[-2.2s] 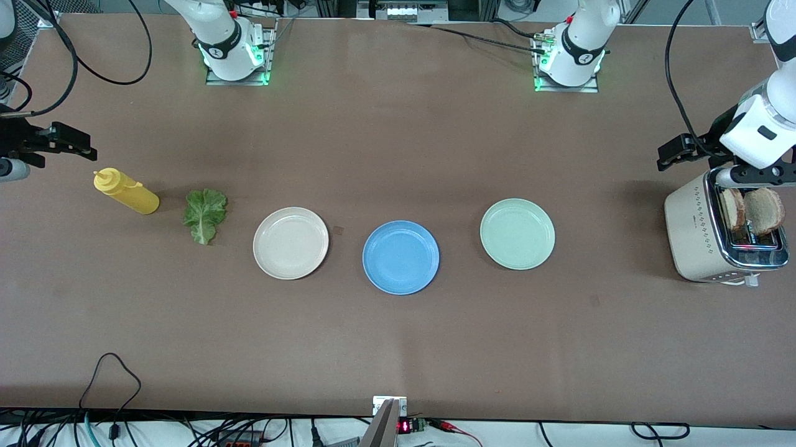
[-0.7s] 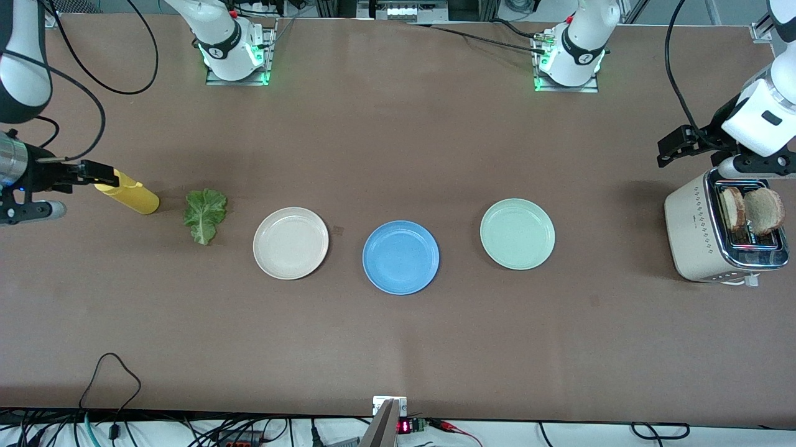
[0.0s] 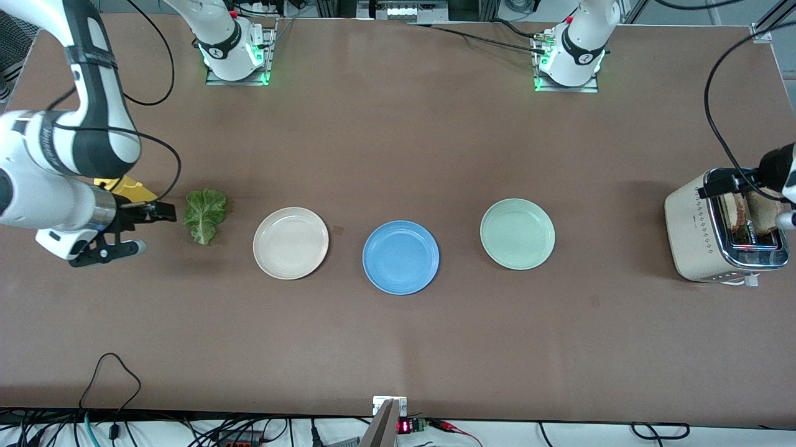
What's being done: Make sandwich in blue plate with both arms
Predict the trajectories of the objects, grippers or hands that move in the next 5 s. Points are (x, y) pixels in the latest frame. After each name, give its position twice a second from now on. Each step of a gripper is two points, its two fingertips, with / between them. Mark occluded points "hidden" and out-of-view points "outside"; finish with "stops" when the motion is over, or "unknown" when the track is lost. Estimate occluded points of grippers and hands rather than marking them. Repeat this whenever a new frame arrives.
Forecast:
bread slice: (733, 209) (733, 209) (733, 209) (733, 209) (734, 209) (744, 211) (730, 212) (630, 212) (529, 211) (431, 240) (396, 250)
robot's left gripper: (700, 194)/(742, 185) (717, 206)/(759, 199) (724, 207)/(765, 201) (723, 207)/(755, 201) (723, 206)/(747, 202) (731, 205)/(737, 204) (783, 187)/(786, 187) (708, 159)/(711, 161) (538, 197)/(541, 198) (439, 228)/(441, 228) (402, 237)/(404, 237)
robot's right gripper: (133, 226)/(171, 217) (161, 230)/(195, 223) (162, 228)/(196, 221) (156, 219)/(191, 212) (157, 217)/(191, 210) (159, 217)/(193, 210) stops

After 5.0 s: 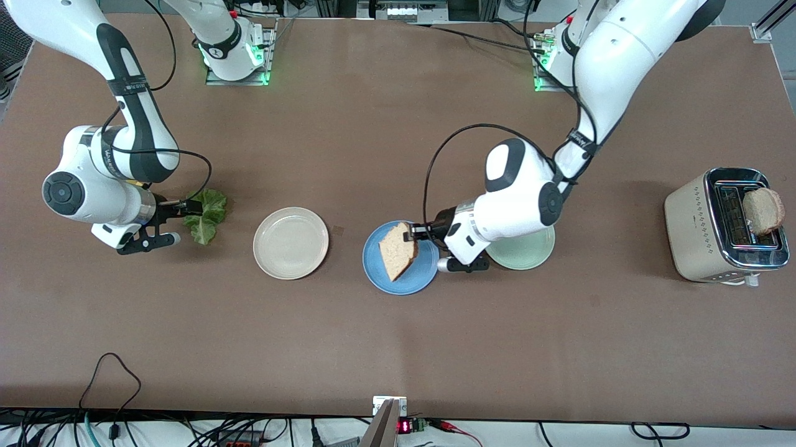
green lettuce leaf: (205, 215) (205, 215) (205, 215) (205, 215) (206, 215) (202, 209) (211, 197) (282, 201) (360, 220) (393, 240) (397, 244)
robot's left gripper: (404, 237)/(406, 237) (390, 227)/(392, 227) (395, 232)/(398, 232) (409, 244)/(411, 244) (410, 246)/(421, 247) (400, 240)/(426, 245) (419, 250)/(447, 256) (469, 255)/(500, 260) (541, 258)/(577, 260) (606, 251)/(649, 251) (658, 239)/(702, 240)
robot's right gripper: (164, 219)/(197, 212) (167, 226)/(200, 219) (178, 235)/(210, 228) (188, 234)/(208, 230) (201, 233)/(202, 232) (190, 229)/(191, 228) (196, 219)/(198, 219) (255, 214)/(257, 215) (338, 227)/(339, 228) (368, 244)/(369, 246) (369, 240)/(373, 254)

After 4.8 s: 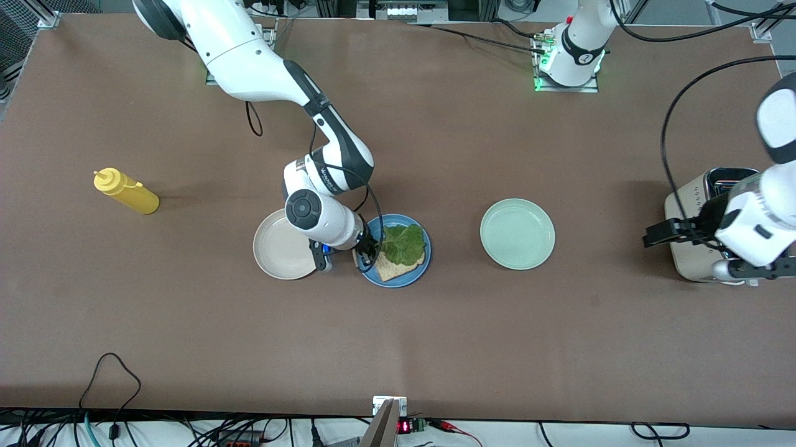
robot's left gripper: (645, 243)/(689, 241) (659, 231)/(704, 232) (671, 209)/(716, 209) (656, 189)/(703, 190) (651, 184)/(697, 184) (643, 175)/(688, 175) stops
robot's right gripper: (374, 244)/(375, 248) (342, 228)/(355, 251) (248, 212)/(279, 234) (165, 182)/(209, 188) (77, 168)/(122, 157) (40, 157)/(81, 136) (17, 159)/(47, 133) (29, 157)/(47, 124) (44, 161)/(57, 126) (74, 168)/(83, 135) (90, 177)/(101, 146)

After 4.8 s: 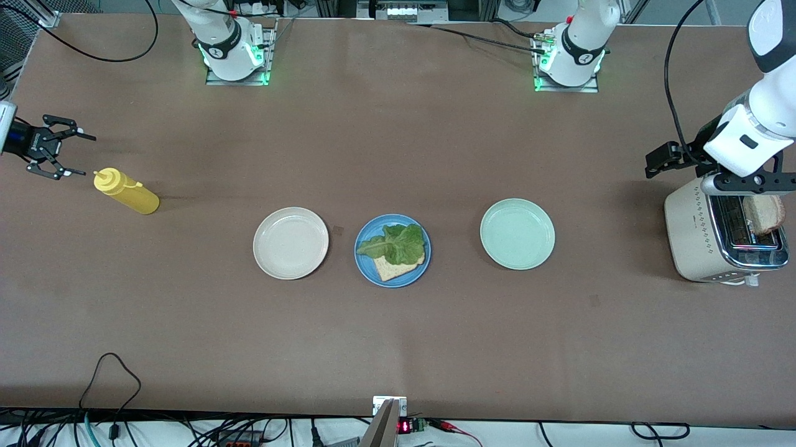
yellow mustard bottle: (127, 191) (127, 191) (127, 191) (127, 191) (129, 191) (130, 191) (135, 195) (143, 206) (145, 218) (164, 221) (199, 229)
robot's right gripper: (87, 172)/(96, 140) (100, 186)/(111, 156) (114, 198)/(124, 168) (126, 202)/(136, 173) (136, 208)/(145, 178) (145, 211)/(152, 182) (156, 211)/(160, 192) (164, 225)/(166, 205) (167, 238)/(167, 217) (176, 240)/(175, 217) (206, 245)/(206, 221)

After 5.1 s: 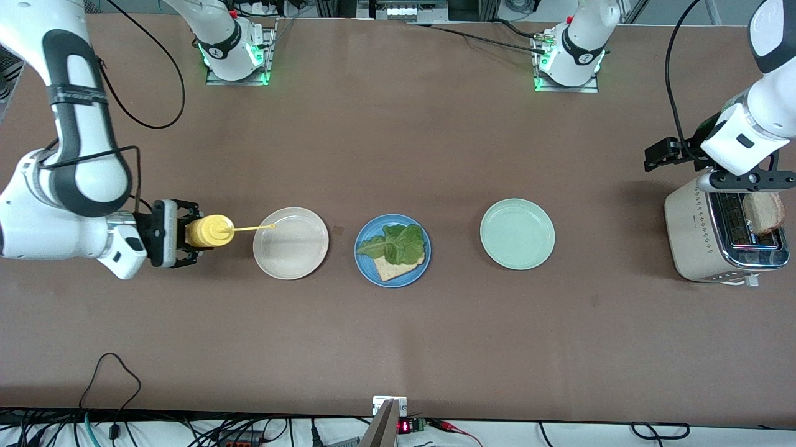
yellow mustard bottle: (209, 231) (257, 230) (299, 230) (322, 233) (305, 234) (234, 225) (162, 217) (111, 208) (104, 197) (107, 193) (118, 194)
robot's left gripper: (647, 167)/(693, 168) (647, 167)/(693, 168) (647, 167)/(693, 168) (647, 167)/(694, 168) (649, 167)/(695, 168) (650, 170)/(696, 171) (651, 174)/(697, 175) (653, 177)/(700, 178) (651, 181)/(698, 182) stops
robot's right gripper: (211, 246)/(212, 222) (240, 250)/(243, 225) (270, 243)/(273, 219) (285, 250)/(288, 227) (286, 252)/(289, 229) (262, 257)/(268, 234) (172, 243)/(174, 218) (125, 217)/(123, 192) (121, 208)/(118, 186) (144, 210)/(142, 190) (151, 210)/(150, 191)

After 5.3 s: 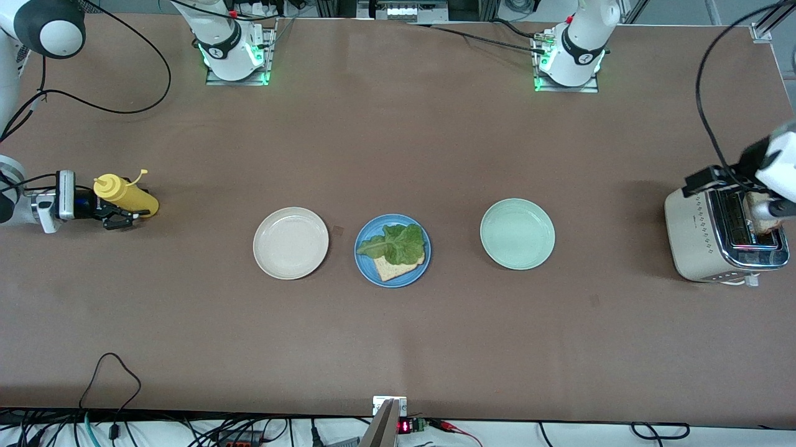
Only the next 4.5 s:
bread slice: (764, 210) (764, 210) (764, 210) (764, 210) (764, 210) (765, 209) (768, 195) (709, 185) (588, 199) (482, 204)
robot's left gripper: (683, 192)/(728, 189) (772, 213)/outside (767, 213)/outside (758, 209)/(790, 215) (762, 211)/(776, 214) (764, 211)/(767, 212) (793, 193)/outside (732, 177)/(735, 178) (599, 198)/(602, 199) (485, 198)/(488, 198)
robot's right gripper: (151, 210)/(150, 191) (150, 216)/(149, 187) (127, 211)/(129, 181) (102, 209)/(107, 179) (62, 202)/(67, 169) (37, 195)/(39, 155) (41, 187)/(43, 141) (89, 175)/(99, 129) (98, 177)/(133, 142) (89, 182)/(134, 160)

